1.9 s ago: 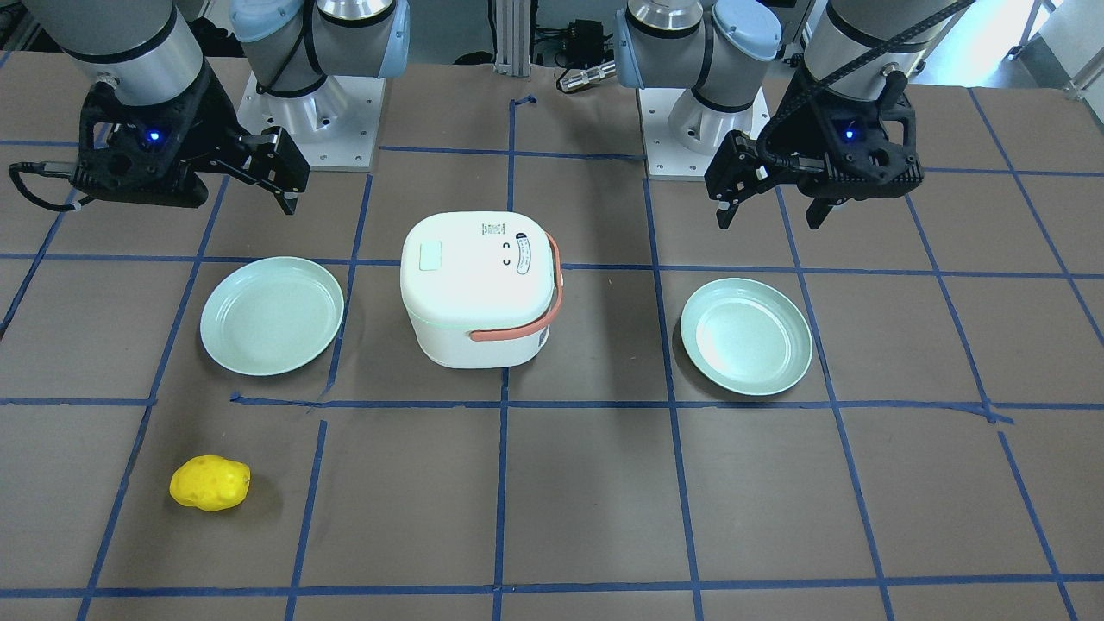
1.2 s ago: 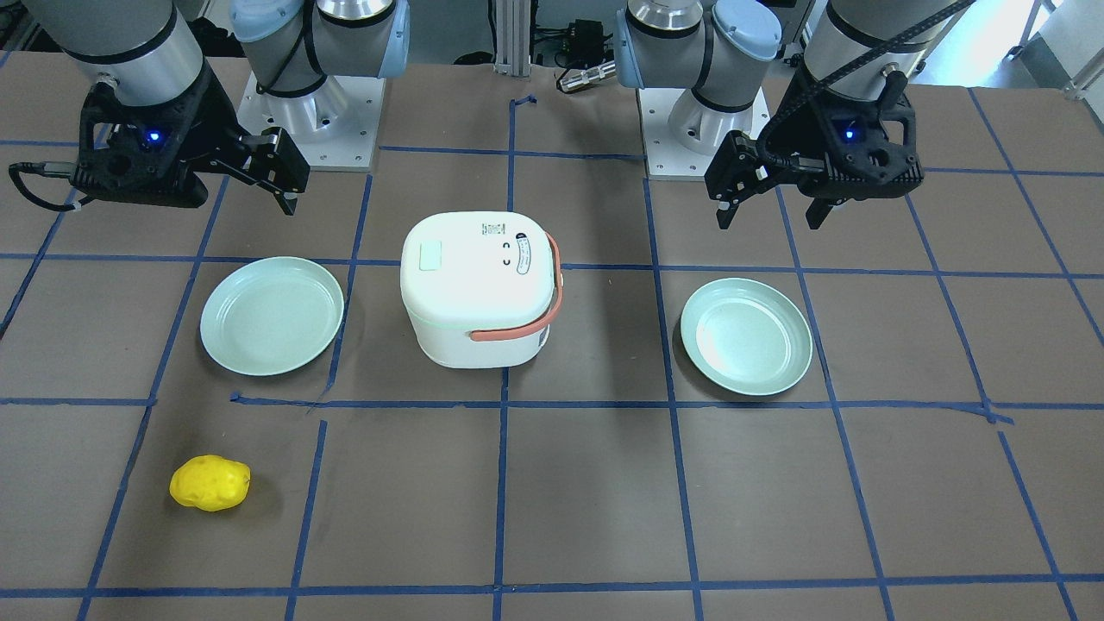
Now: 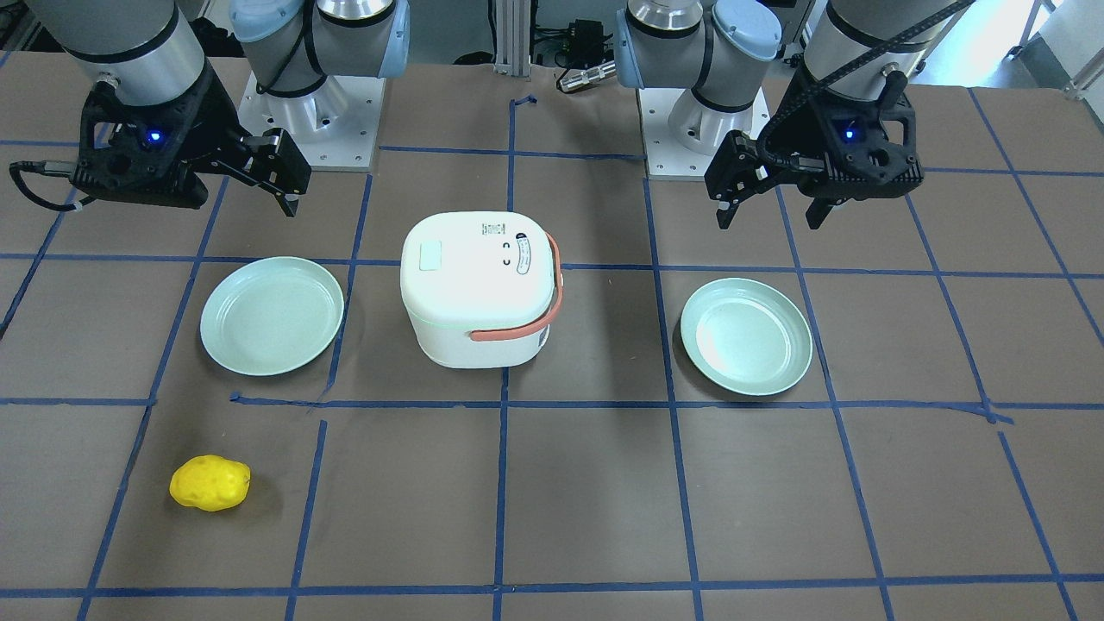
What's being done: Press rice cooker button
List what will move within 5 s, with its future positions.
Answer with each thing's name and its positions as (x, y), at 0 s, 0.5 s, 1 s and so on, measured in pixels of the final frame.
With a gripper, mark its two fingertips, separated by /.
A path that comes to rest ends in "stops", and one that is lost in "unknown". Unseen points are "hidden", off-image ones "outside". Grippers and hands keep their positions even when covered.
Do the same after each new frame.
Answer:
robot's right gripper: (289, 210)/(202, 201) (291, 210)/(205, 201) (293, 210)/(206, 201) (292, 210)/(206, 202) (291, 210)/(204, 202) (293, 210)/(206, 202) (310, 211)/(230, 202) (327, 213)/(306, 211) (371, 210)/(371, 210) (395, 220)/(395, 220) (416, 241)/(415, 241)

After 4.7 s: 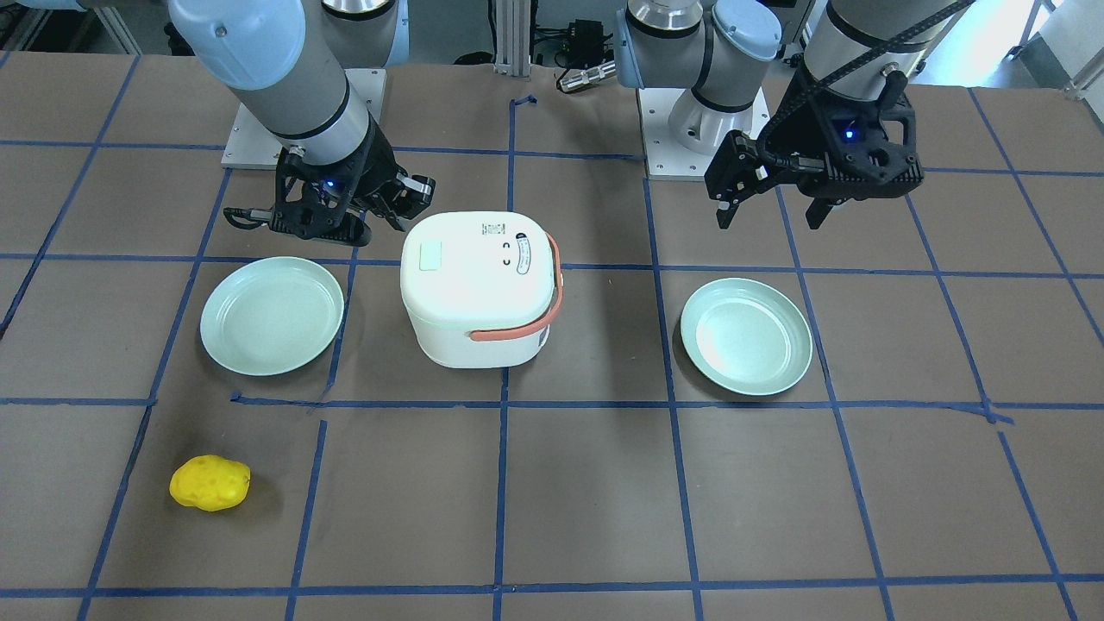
robot's right gripper: (401, 225)/(401, 225) (419, 245)/(418, 245) (422, 252)/(421, 252) (422, 254)/(422, 254) (423, 256)/(423, 256) (426, 256)/(425, 256) (426, 256)/(426, 256) (432, 255)/(424, 253) (445, 235)/(381, 219) (378, 213)/(296, 196) (317, 213)/(230, 201)

